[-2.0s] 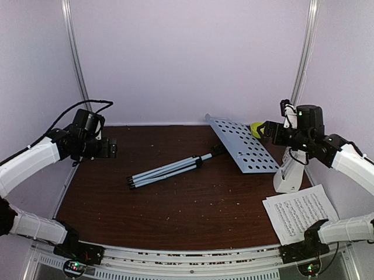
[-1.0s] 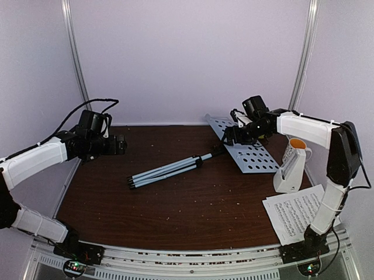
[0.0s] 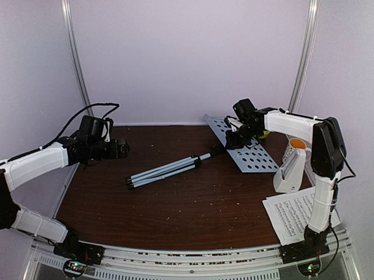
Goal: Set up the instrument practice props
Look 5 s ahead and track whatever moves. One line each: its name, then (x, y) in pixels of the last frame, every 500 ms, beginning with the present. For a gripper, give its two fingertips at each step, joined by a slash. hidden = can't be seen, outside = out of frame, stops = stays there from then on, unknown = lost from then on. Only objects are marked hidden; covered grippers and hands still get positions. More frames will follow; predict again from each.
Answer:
light blue tripod music stand: (208, 152) (212, 143) (217, 119) (215, 100) (208, 97) (205, 94) (203, 92) (203, 91) (204, 91) (203, 93) (202, 97)
robot's left gripper: (109, 150)/(129, 148) (108, 144)/(128, 143) (113, 136)/(130, 138) (142, 146)/(158, 156) (160, 140)/(174, 150) (166, 146)/(179, 156) (167, 144)/(179, 152) (172, 141)/(183, 147) (180, 142)/(183, 144) (180, 142)/(182, 144) (181, 145)/(183, 147)
robot's right gripper: (227, 147)/(227, 147) (230, 133)/(230, 133) (238, 100)/(238, 100) (229, 95)/(230, 94) (222, 95)/(223, 95) (220, 94)/(220, 94) (219, 94)/(219, 94) (217, 94)/(217, 94) (218, 92)/(218, 91) (221, 83)/(221, 83) (216, 84)/(219, 76)

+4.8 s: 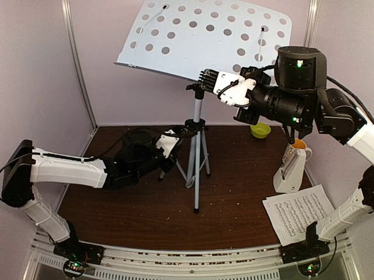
light blue tripod music stand: (202, 96) (202, 99) (201, 99) (201, 99) (201, 99) (201, 99) (198, 100) (189, 103) (183, 102) (183, 100) (184, 98)
robot's left gripper: (178, 144)/(180, 146) (180, 146)/(182, 148) (180, 146)/(182, 149) (181, 146)/(183, 149) (181, 147)/(183, 149) (181, 147)/(183, 149) (180, 148)/(182, 150) (170, 150)/(172, 153) stops
robot's right gripper: (220, 85)/(220, 85) (215, 57)/(232, 35) (226, 80)/(257, 45) (254, 151)/(274, 124) (223, 160)/(239, 144) (203, 158)/(214, 145) (198, 145)/(202, 139) (195, 144)/(197, 141) (191, 141)/(192, 138) (193, 141)/(199, 132) (202, 159)/(212, 148)

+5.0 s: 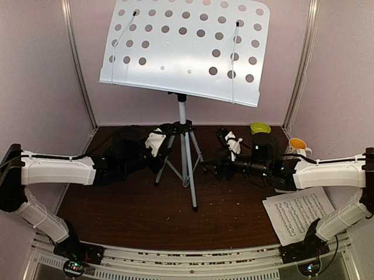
light blue tripod music stand: (184, 98) (184, 98) (183, 99) (176, 98) (177, 100) (180, 100) (185, 99) (185, 95) (186, 94) (183, 96) (182, 90)
robot's left gripper: (169, 148)/(171, 150) (168, 148)/(170, 150) (168, 148)/(169, 150) (163, 150)/(165, 152) (156, 159)/(165, 171) (155, 174)/(163, 186) (161, 171)/(163, 173) (161, 164)/(163, 166) (160, 165)/(162, 167) (157, 173)/(159, 175) (159, 159)/(161, 161)
robot's right gripper: (202, 164)/(212, 153) (190, 193)/(198, 185) (187, 189)/(189, 187) (194, 192)/(195, 190) (194, 196)/(195, 194) (193, 195)/(195, 193) (197, 191)/(198, 189) (199, 179)/(201, 178) (203, 182)/(204, 180) (210, 189)/(212, 187) (205, 173)/(207, 172)

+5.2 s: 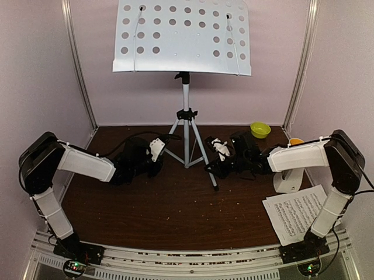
light blue tripod music stand: (183, 86) (185, 89) (185, 92) (184, 86) (189, 88) (185, 92) stops
robot's left gripper: (160, 156)/(162, 157) (159, 162)/(161, 164) (156, 169)/(158, 171) (158, 157)/(160, 158) (159, 159)/(161, 161) (154, 169)/(156, 171) (154, 167)/(156, 169) (153, 161)/(154, 163) (158, 158)/(159, 160) (152, 146)/(164, 158) (133, 139)/(151, 152)
robot's right gripper: (207, 167)/(209, 166) (211, 173)/(213, 172) (217, 181)/(219, 179) (206, 169)/(208, 168) (213, 174)/(215, 172) (219, 183)/(221, 182) (210, 188)/(212, 187) (204, 183)/(206, 182) (206, 183)/(209, 182) (205, 188)/(215, 184) (226, 161)/(245, 155)

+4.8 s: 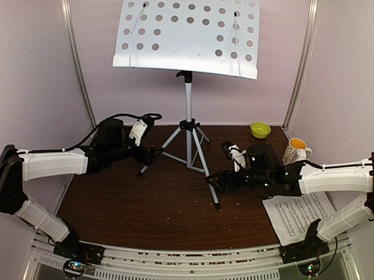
sheet music page: (303, 214) (303, 214) (303, 214) (287, 214) (279, 213) (279, 213) (270, 210) (262, 208) (258, 208) stops
sheet music page: (300, 215) (300, 215) (300, 215) (286, 215) (278, 214) (278, 213) (270, 211) (264, 209) (260, 209) (259, 209) (258, 212)
robot's left gripper: (147, 135)/(163, 150) (130, 139)/(149, 150) (133, 140)/(152, 150) (137, 143)/(157, 154) (183, 178)/(195, 201) (226, 207)/(226, 226) (239, 220)/(235, 235) (239, 218)/(235, 230) (238, 212)/(237, 220) (240, 208)/(239, 218) (242, 200)/(241, 208)
robot's right gripper: (207, 179)/(223, 171) (245, 166)/(266, 166) (257, 199)/(279, 204) (242, 192)/(260, 201) (228, 173)/(244, 184) (253, 186)/(271, 196) (248, 185)/(265, 196) (246, 184)/(262, 194) (237, 183)/(252, 195) stops

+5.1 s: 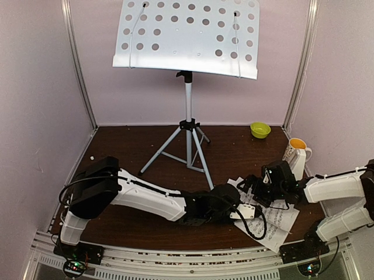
sheet music page: (258, 205) (243, 205) (223, 203) (204, 201) (201, 201) (200, 202) (198, 203) (200, 200) (216, 213) (209, 192) (210, 154)
robot's left gripper: (240, 202)/(240, 205) (232, 198)/(232, 198) (215, 193)/(215, 193) (200, 195)/(200, 195) (198, 196)/(198, 197) (202, 199)/(202, 199) (202, 201)/(202, 201) (194, 194)/(194, 194) (179, 193)/(179, 193) (158, 176)/(166, 190) (121, 125)/(143, 146)
robot's right gripper: (237, 186)/(252, 198) (245, 174)/(260, 181) (244, 170)/(253, 171) (227, 182)/(227, 186) (217, 185)/(213, 189) (212, 183)/(205, 188) (211, 178)/(200, 187) (218, 174)/(203, 182) (219, 179)/(215, 180) (219, 172)/(218, 172) (225, 131)/(225, 131)

